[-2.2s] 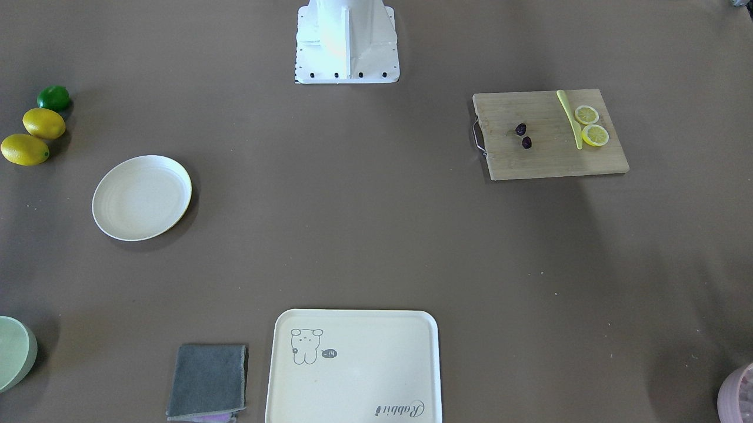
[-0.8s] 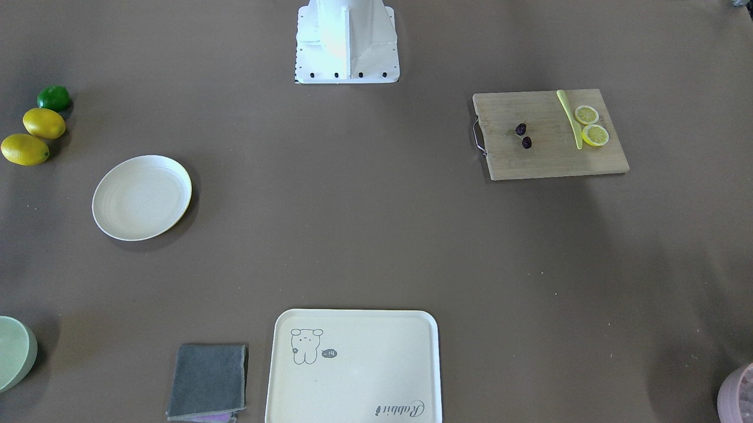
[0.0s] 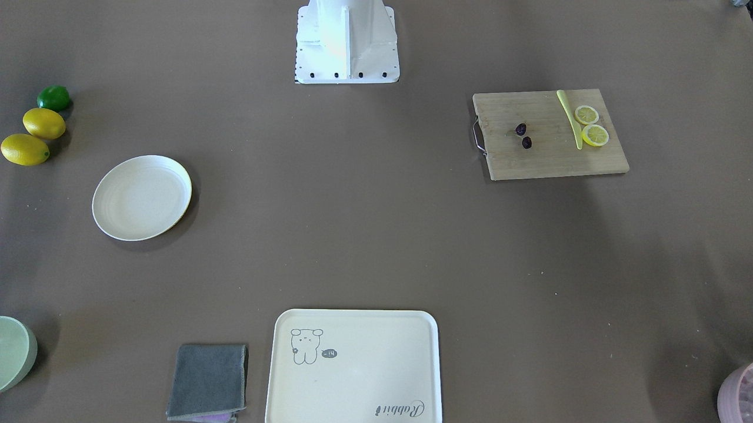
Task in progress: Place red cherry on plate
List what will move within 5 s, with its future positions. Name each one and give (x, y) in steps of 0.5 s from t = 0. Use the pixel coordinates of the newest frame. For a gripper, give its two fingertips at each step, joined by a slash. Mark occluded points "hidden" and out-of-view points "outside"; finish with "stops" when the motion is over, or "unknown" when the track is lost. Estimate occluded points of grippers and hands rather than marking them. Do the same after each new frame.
white round plate: (142, 197) (142, 197) (142, 197) (145, 197) (155, 195) (165, 194) (209, 184) (279, 168) (319, 157) (328, 154) (330, 154)
robot's left gripper: outside outside outside outside outside outside (751, 168)/(711, 163) (640, 158)/(608, 155) (577, 145)/(547, 145) (545, 138)/(518, 138) (533, 140)/(515, 141)
robot's right gripper: outside (31, 185)/outside (86, 199)/(52, 207) (109, 207)/(82, 214) (101, 210)/(96, 212) (109, 205)/(107, 206) (162, 193)/(160, 194) (251, 170)/(249, 171) (281, 161)/(279, 162) (290, 159)/(289, 159) (291, 158)/(289, 159)

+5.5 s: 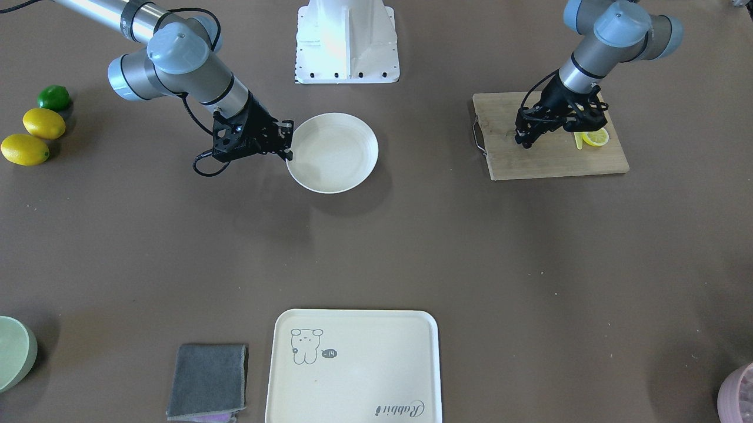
pair of dark red cherries: (522, 135) (521, 136) (486, 137) (433, 138) (378, 139) (350, 143) (341, 148) stops
robot's left gripper: (527, 143)/(516, 143) (524, 144)/(519, 144) (512, 143)/(508, 143) (461, 148)/(457, 148) (382, 147)/(378, 147) (343, 147)/(339, 147) (354, 149)/(329, 149) (431, 153)/(390, 152) (581, 160)/(533, 157) outside/(702, 148) outside
robot's right gripper: (290, 158)/(288, 159) (292, 157)/(290, 158) (303, 154)/(288, 158) (289, 156)/(254, 166) (220, 173)/(184, 182) (173, 176)/(136, 186) (157, 178)/(120, 188) (108, 181)/(67, 194) (37, 184)/outside outside outside

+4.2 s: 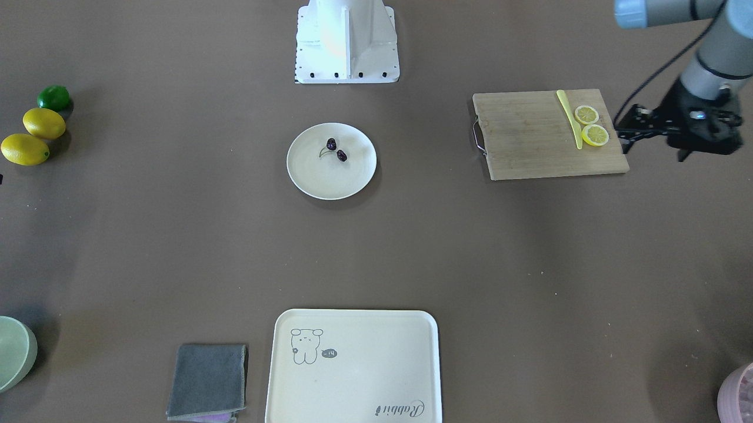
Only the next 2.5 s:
robot's left gripper: (675, 161)/(624, 154) outside/(741, 139) outside outside stops

